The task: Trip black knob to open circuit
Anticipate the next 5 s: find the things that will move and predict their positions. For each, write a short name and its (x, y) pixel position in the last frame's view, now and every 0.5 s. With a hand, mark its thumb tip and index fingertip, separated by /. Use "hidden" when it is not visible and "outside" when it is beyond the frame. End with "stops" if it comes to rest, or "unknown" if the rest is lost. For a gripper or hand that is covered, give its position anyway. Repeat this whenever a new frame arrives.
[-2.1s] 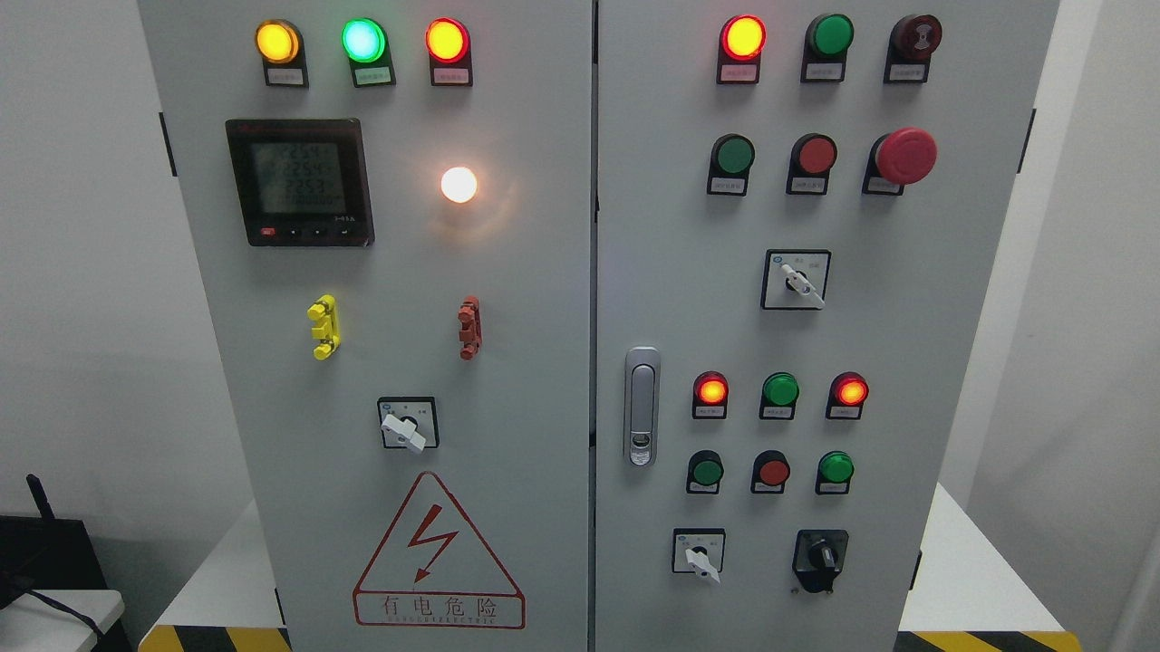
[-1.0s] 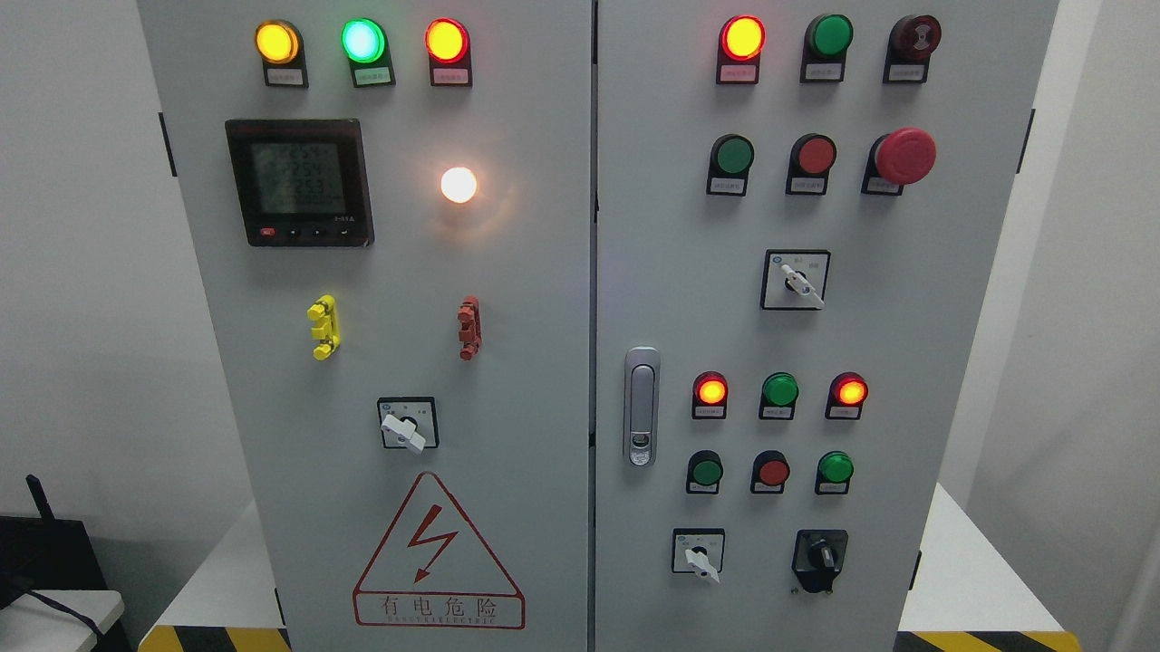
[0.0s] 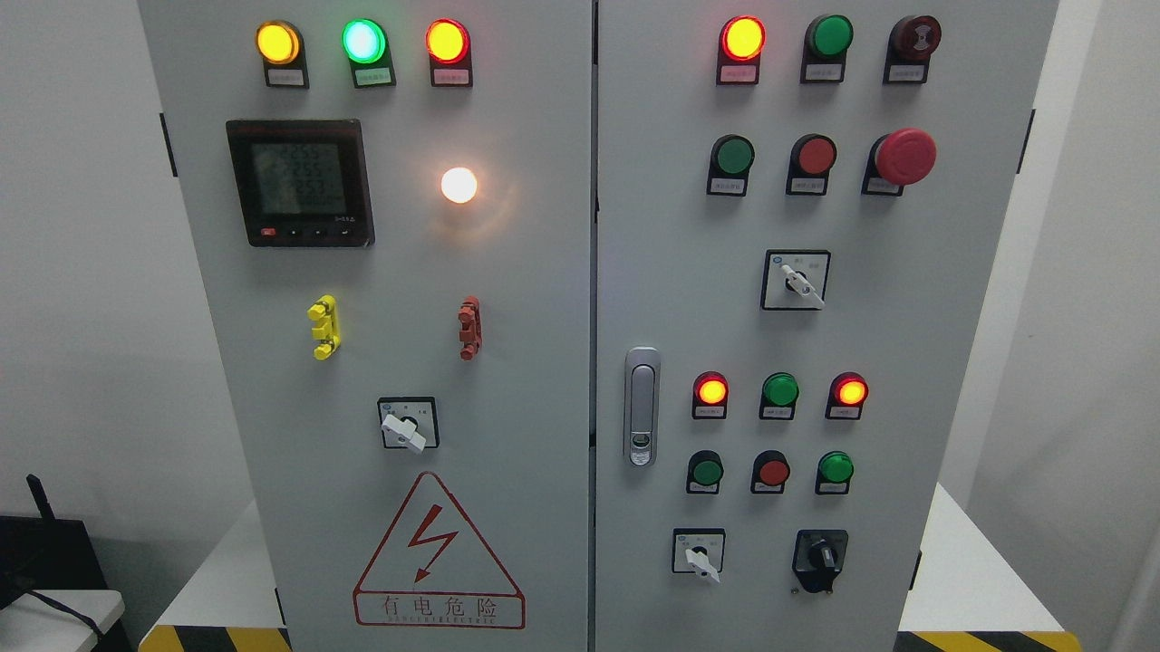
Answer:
right robot hand: outside outside outside outside outside outside (831, 648)/(871, 629) (815, 637)/(852, 618) (808, 623)/(844, 606) (811, 608)/(846, 595) (814, 597)/(848, 585)

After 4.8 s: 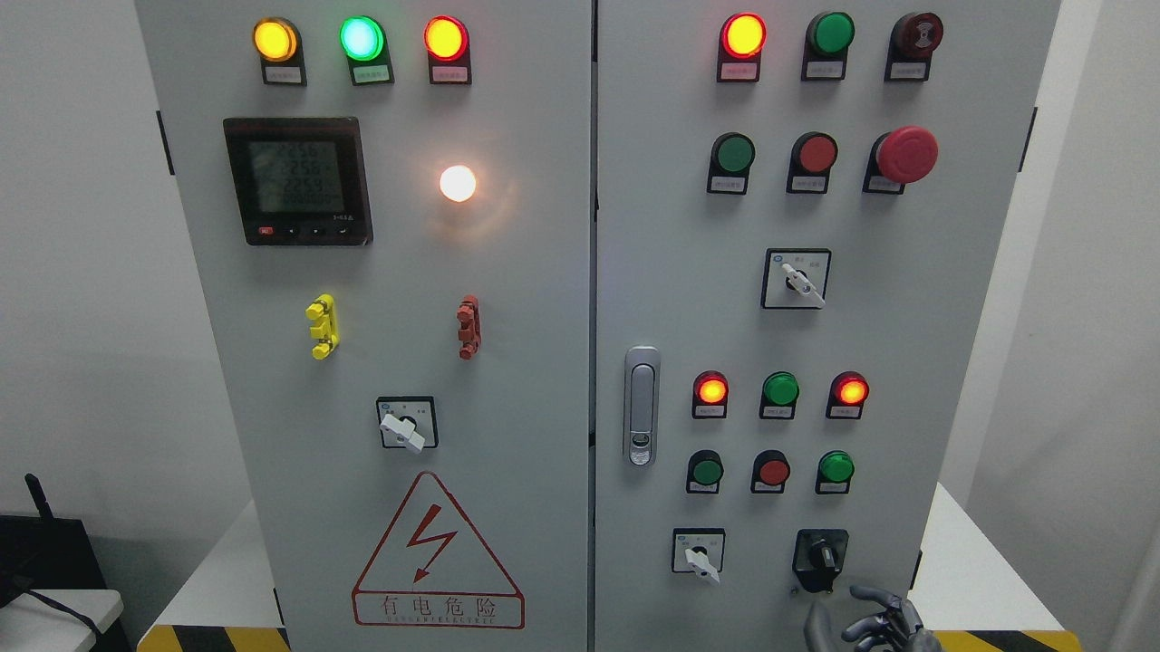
right robot hand: (816, 599)/(850, 589) (811, 592)/(843, 580) (807, 585)/(837, 572) (811, 581)/(838, 572) stops

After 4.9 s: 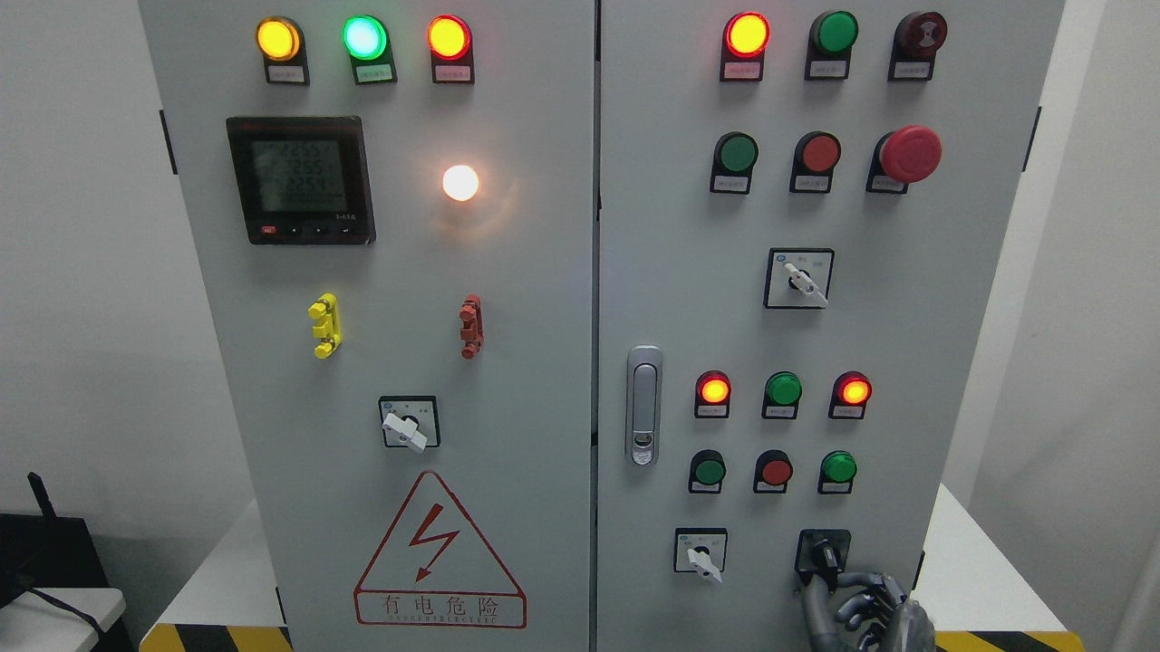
robot's right hand: (815, 607) (812, 606) (811, 606) (809, 606) (806, 603) (805, 602) (803, 604) (802, 606) (800, 607) stops

